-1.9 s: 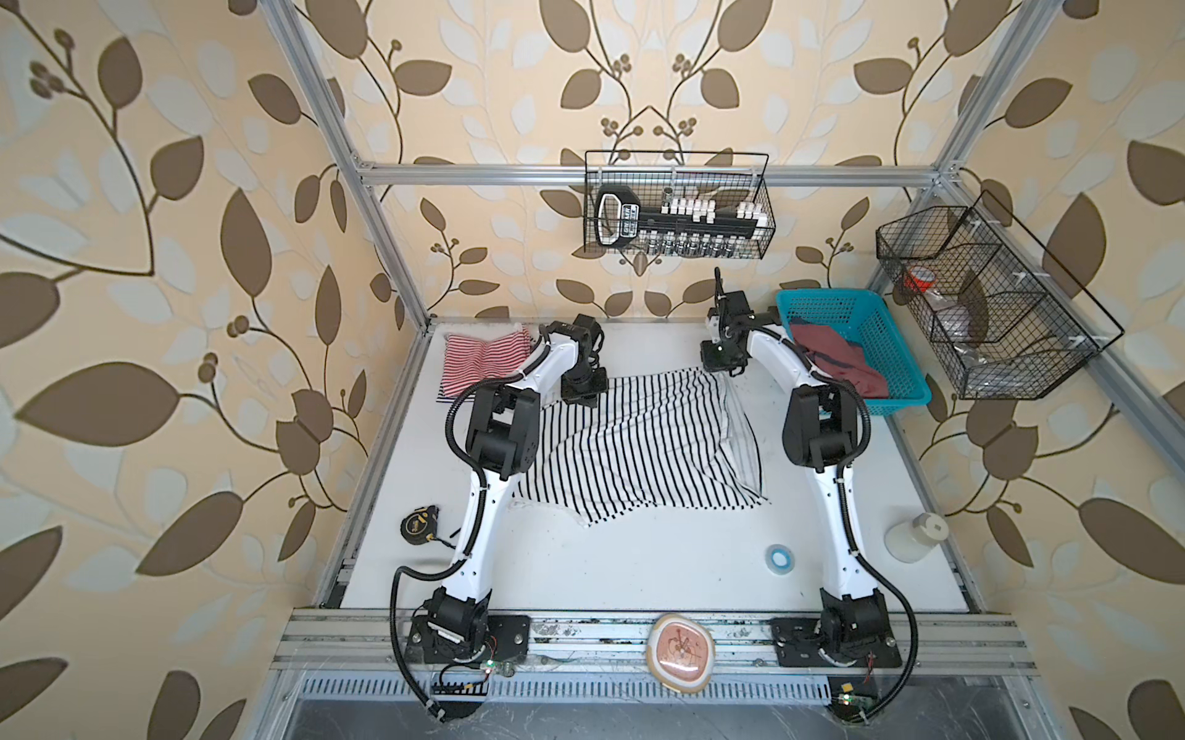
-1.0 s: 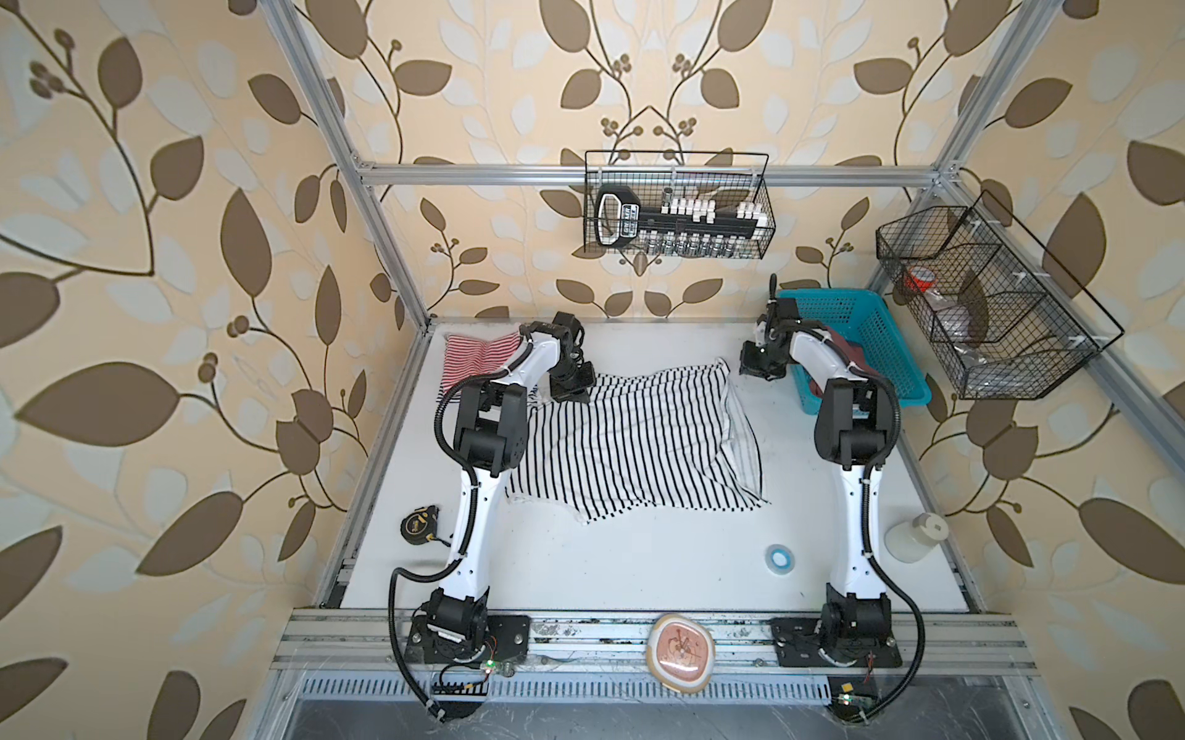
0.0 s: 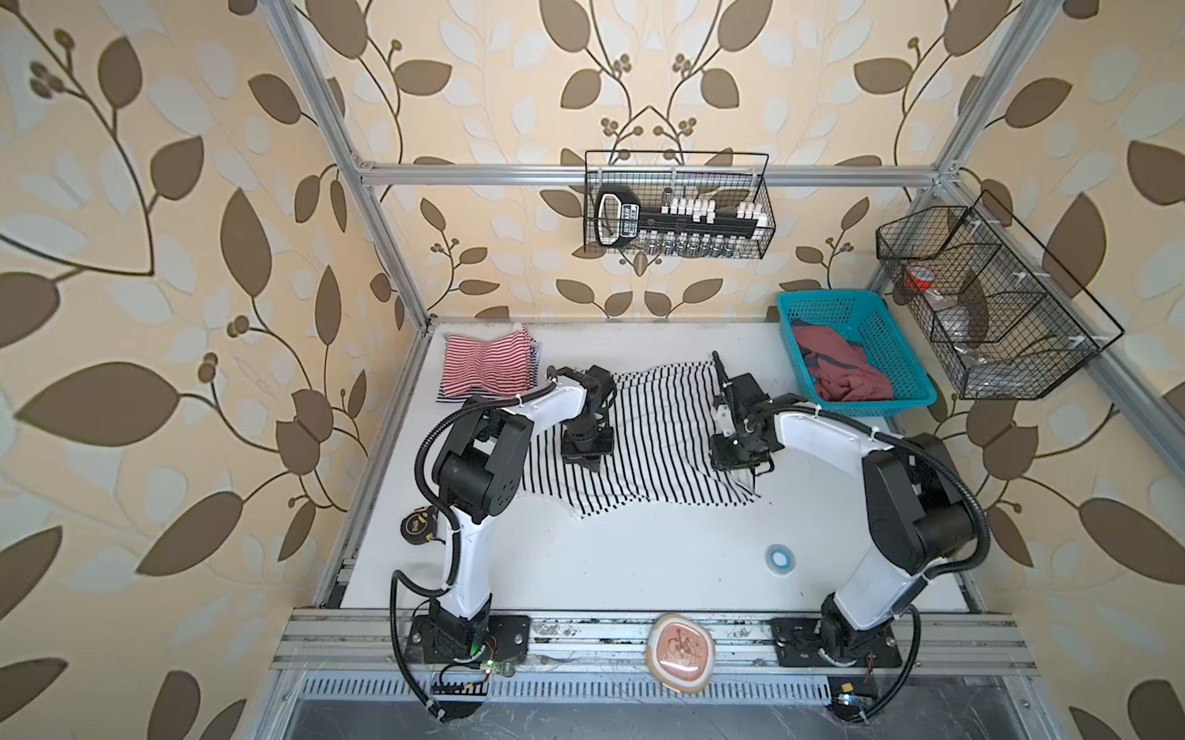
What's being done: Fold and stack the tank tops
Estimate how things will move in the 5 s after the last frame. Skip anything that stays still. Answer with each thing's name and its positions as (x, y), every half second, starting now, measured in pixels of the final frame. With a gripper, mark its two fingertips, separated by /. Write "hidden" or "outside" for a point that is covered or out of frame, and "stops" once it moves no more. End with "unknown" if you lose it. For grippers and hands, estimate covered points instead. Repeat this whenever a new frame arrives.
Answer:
robot's left gripper: (597, 468)/(597, 468) (590, 474)/(591, 474) (589, 475)/(589, 475) (587, 475)/(588, 475) (587, 475)/(587, 475) (586, 475)/(587, 475) (586, 475)/(586, 475) (587, 452)/(588, 452) (566, 448)/(574, 447) (572, 517)/(585, 516) (574, 522)/(590, 520)
robot's right gripper: (713, 465)/(729, 463) (732, 473)/(739, 472) (755, 482)/(756, 482) (738, 461)/(753, 463) (695, 435)/(696, 435) (721, 440)/(722, 440) (742, 437)/(743, 437) (753, 439)/(756, 440) (753, 439)/(768, 441) (759, 493)/(779, 495) (759, 503)/(777, 507)

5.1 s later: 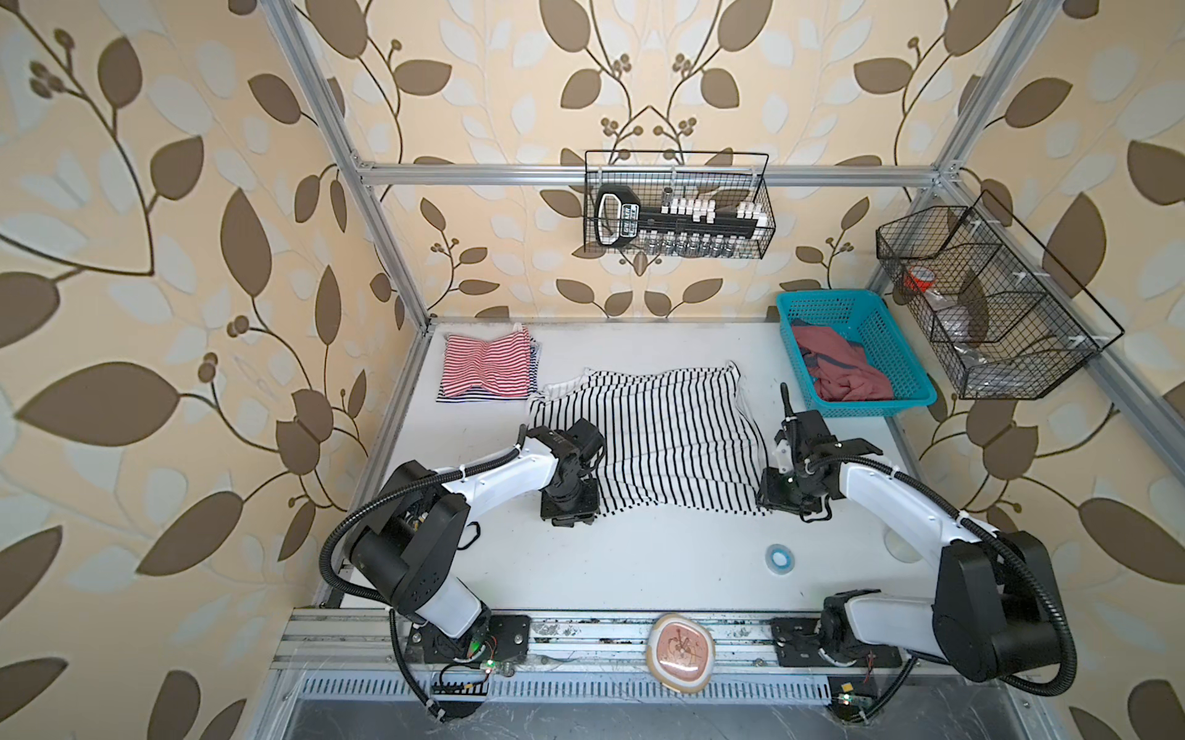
robot's left gripper: (574, 524)/(590, 522) (573, 527)/(588, 526) (574, 526)/(589, 524) (578, 518)/(592, 516) (583, 522)/(586, 521) (579, 522)/(579, 522) (573, 519)/(574, 519) (577, 507)/(578, 507) (574, 493)/(574, 493) (578, 478)/(579, 478) (579, 470)/(579, 470)
robot's right gripper: (757, 502)/(775, 506) (754, 506)/(769, 509) (753, 508)/(769, 511) (754, 511)/(768, 513) (755, 513)/(767, 515) (764, 508)/(765, 508) (777, 508)/(777, 508) (773, 505)/(774, 505) (762, 484)/(763, 484) (756, 470)/(757, 470) (755, 467)/(756, 467)

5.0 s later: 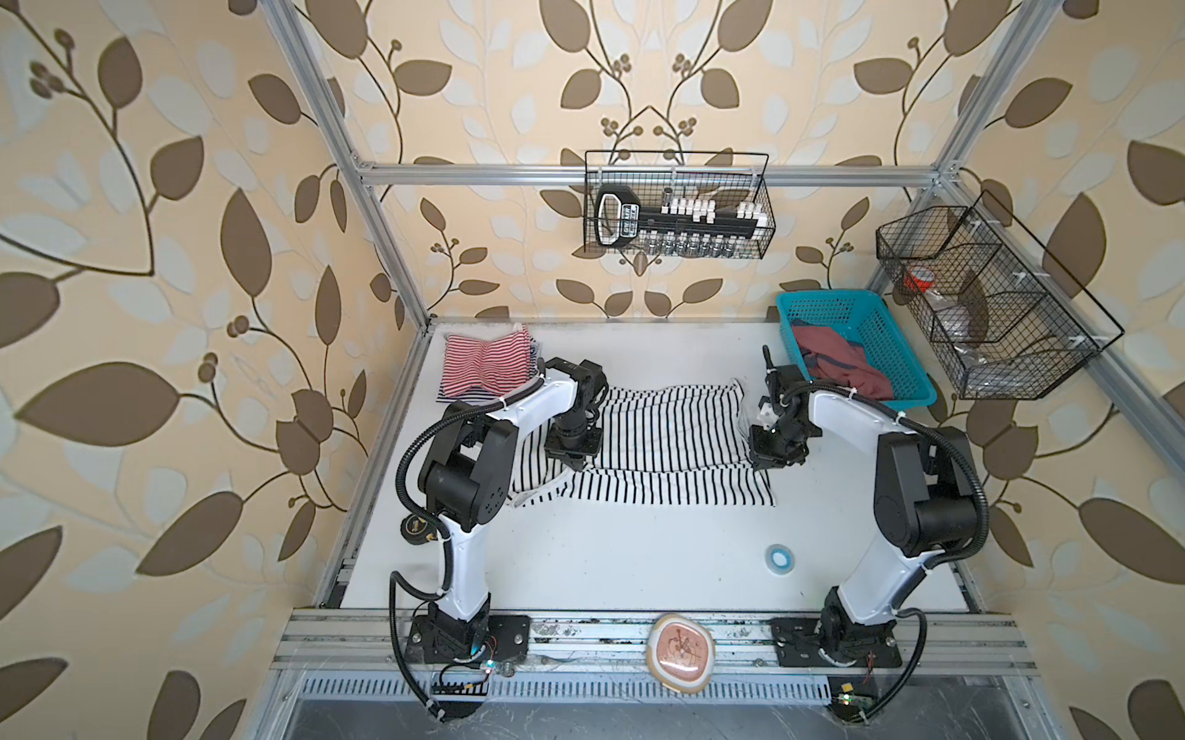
robot's left gripper: (579, 470)/(579, 470) (576, 448)/(588, 450) (592, 448)/(593, 448) (592, 478)/(592, 478) (590, 479)/(590, 479) (593, 390)/(603, 389) (576, 392)/(585, 390) (582, 391)/(592, 388) (586, 388)/(595, 386) stops
robot's right gripper: (755, 467)/(756, 467) (752, 460)/(765, 463) (748, 444)/(749, 444) (724, 476)/(725, 476) (728, 485)/(729, 485) (742, 414)/(752, 418) (741, 390)/(751, 395) (738, 377)/(750, 383) (735, 381)/(745, 387) stops

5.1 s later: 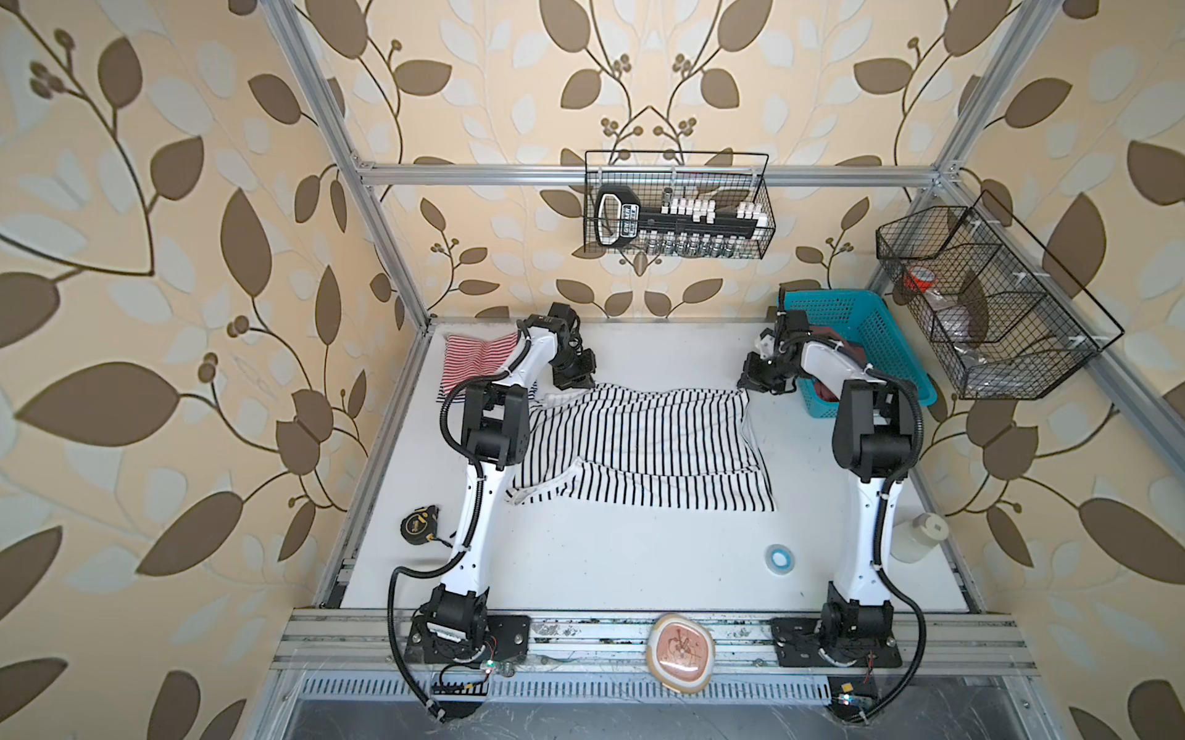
robot's left gripper: (594, 385)/(594, 385) (591, 376)/(592, 376) (588, 365)/(589, 365) (580, 397)/(580, 397) (573, 423)/(573, 423) (563, 437)/(574, 435) (544, 384)/(557, 381) (537, 393)/(551, 390) (542, 404)/(543, 404) (534, 403)/(535, 402) (524, 406)/(524, 406)
robot's right gripper: (740, 383)/(740, 384) (747, 373)/(748, 374) (747, 379)/(748, 379) (750, 402)/(750, 402) (751, 435)/(751, 435) (756, 451)/(757, 452) (763, 437)/(775, 442) (741, 426)/(753, 430) (734, 423)/(742, 426) (710, 447)/(711, 447) (712, 448)/(713, 448)

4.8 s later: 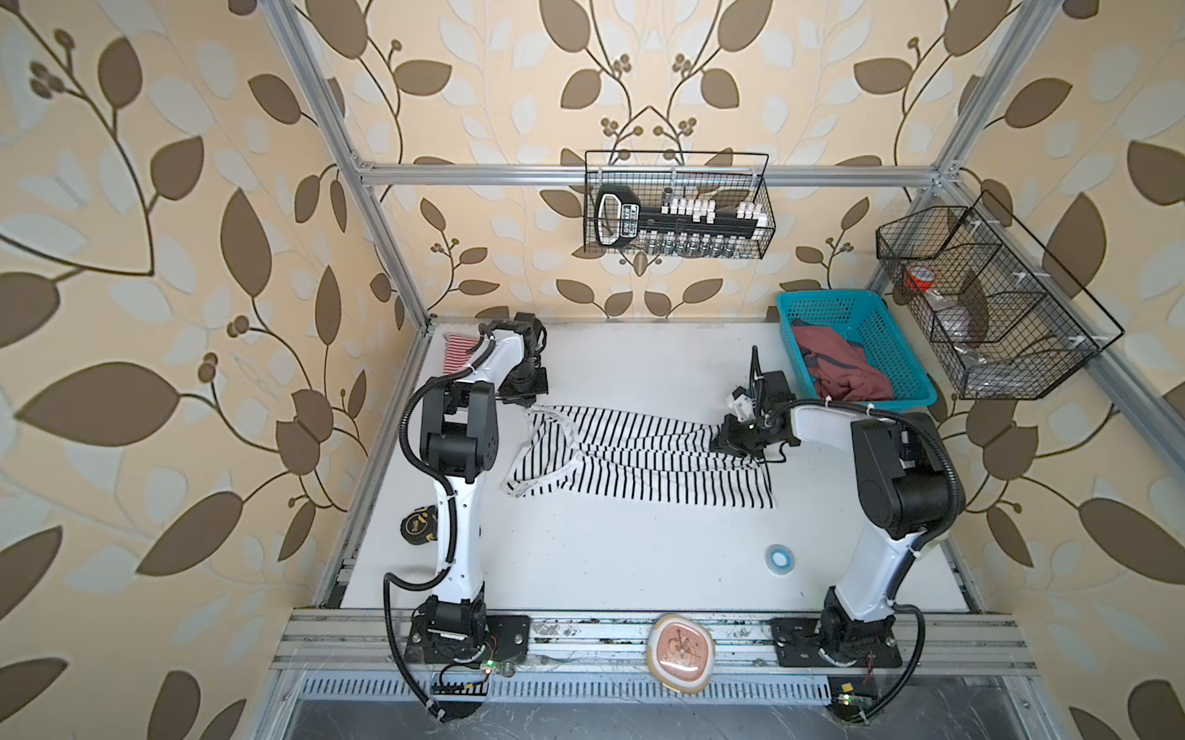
robot's left gripper: (527, 405)/(528, 405) (520, 401)/(530, 400) (532, 362)/(543, 359) (607, 406)/(610, 405) (601, 420)/(604, 419) (602, 419)/(605, 418) (602, 419)/(604, 419) (600, 419)/(601, 419) (600, 418)/(605, 417) (583, 419)/(596, 416) (586, 441)/(597, 439)
robot's right gripper: (712, 448)/(712, 448) (710, 444)/(717, 449) (743, 389)/(751, 393) (731, 411)/(741, 413) (728, 423)/(738, 423) (731, 427)/(740, 427) (748, 425)/(749, 425) (768, 421)/(769, 421) (768, 433)/(778, 435) (714, 423)/(726, 424) (688, 440)/(703, 440)

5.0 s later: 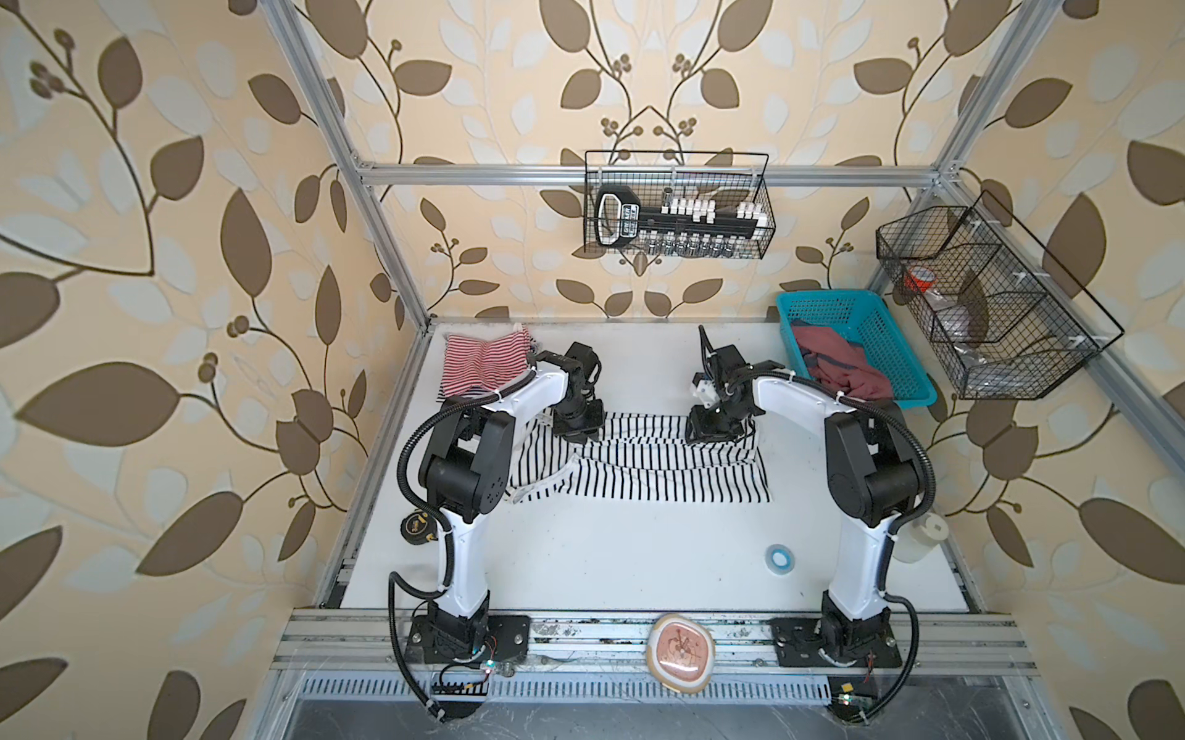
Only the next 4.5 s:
robot's left gripper: (586, 441)/(597, 439) (577, 450)/(578, 450) (573, 444)/(576, 443) (570, 436)/(580, 434) (574, 424)/(583, 422) (600, 402)/(607, 400) (640, 378)/(646, 374) (670, 373)/(675, 369) (663, 357)/(676, 347) (610, 356)/(628, 351)
robot's right gripper: (688, 440)/(703, 440) (704, 451)/(707, 451) (723, 463)/(724, 463) (690, 418)/(695, 418) (692, 446)/(700, 446) (703, 471)/(712, 471) (671, 501)/(679, 502) (652, 508)/(659, 509) (653, 494)/(665, 495) (705, 530)/(713, 530)

